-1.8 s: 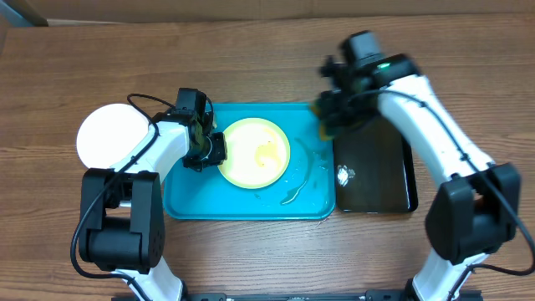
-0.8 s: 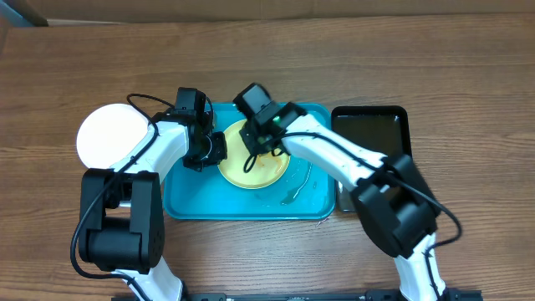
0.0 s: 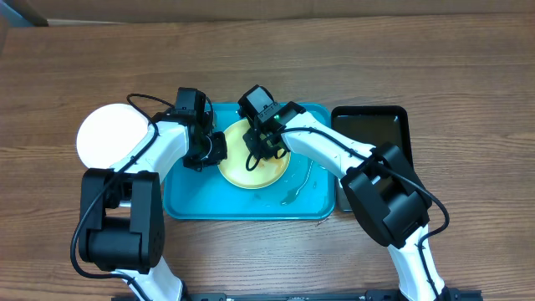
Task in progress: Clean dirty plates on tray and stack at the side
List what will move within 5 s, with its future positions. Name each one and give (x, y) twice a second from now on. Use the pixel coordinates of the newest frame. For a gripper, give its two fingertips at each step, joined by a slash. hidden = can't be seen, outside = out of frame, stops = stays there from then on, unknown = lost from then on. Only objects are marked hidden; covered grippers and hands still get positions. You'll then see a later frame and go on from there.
yellow plate: (254, 153) (255, 156) (255, 156) (255, 156) (253, 154) (246, 141) (278, 124) (328, 126) (342, 129) (352, 141) (260, 137)
green and yellow sponge: (267, 151) (273, 168) (271, 156) (366, 140) (381, 155) (379, 151) (379, 151) (379, 151) hidden hidden hidden
robot's left gripper: (218, 159)/(218, 159) (219, 159)/(219, 159) (218, 160)/(220, 159) (216, 160)/(222, 159) (218, 163)/(218, 163) (207, 139)/(207, 139) (225, 114)/(225, 114) (315, 117)/(315, 117) (334, 123)/(334, 123) (332, 126)/(332, 126) (263, 110)/(263, 110)
robot's right gripper: (261, 146)/(261, 146) (264, 166)/(264, 166) (267, 148)/(267, 148) (369, 132)/(369, 132) (371, 148)/(386, 152) (408, 103)/(442, 122) (432, 98)/(465, 120) stops

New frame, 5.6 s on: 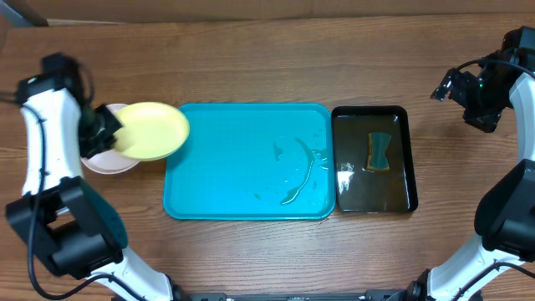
yellow plate: (149, 131) (99, 150) (114, 138) stops
robot's left gripper: (108, 149)/(108, 149) (69, 174)/(69, 174) (71, 175)/(90, 149) (113, 151)/(143, 125) (124, 147)/(155, 123) stops
robot's right gripper: (432, 97)/(465, 120) (432, 97)/(465, 120) (432, 97)/(465, 120) (432, 97)/(465, 120) (432, 97)/(465, 120) (428, 94)/(462, 116) (406, 78)/(455, 84) (464, 164)/(528, 153) (468, 263)/outside (440, 197)/(506, 177) (400, 168)/(450, 154)

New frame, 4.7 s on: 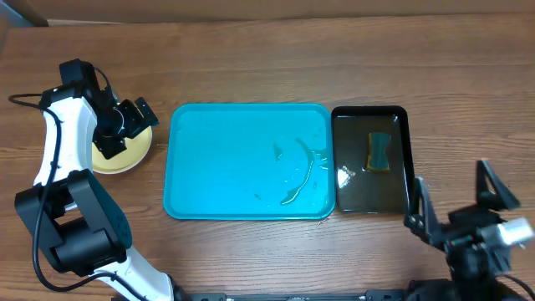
robot's left gripper: (124, 147)/(155, 123) (124, 147)/(155, 123) (124, 147)/(155, 123) (124, 147)/(155, 123) (124, 147)/(155, 123) (127, 140)/(159, 118) (153, 109)/(201, 100) (121, 168)/(179, 168) (145, 205)/(194, 207) (115, 173)/(173, 189) (128, 169)/(168, 166)
robot's right gripper: (423, 178)/(483, 160) (394, 168)/(442, 155) (386, 172)/(430, 167) stops

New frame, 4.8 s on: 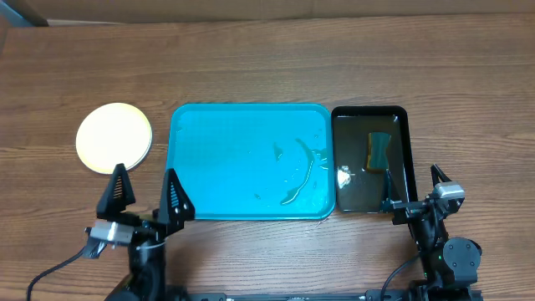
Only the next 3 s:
robot's left gripper: (122, 167)/(168, 171) (138, 176)/(176, 166) (143, 181)/(187, 176) (148, 179)/(193, 178) stops

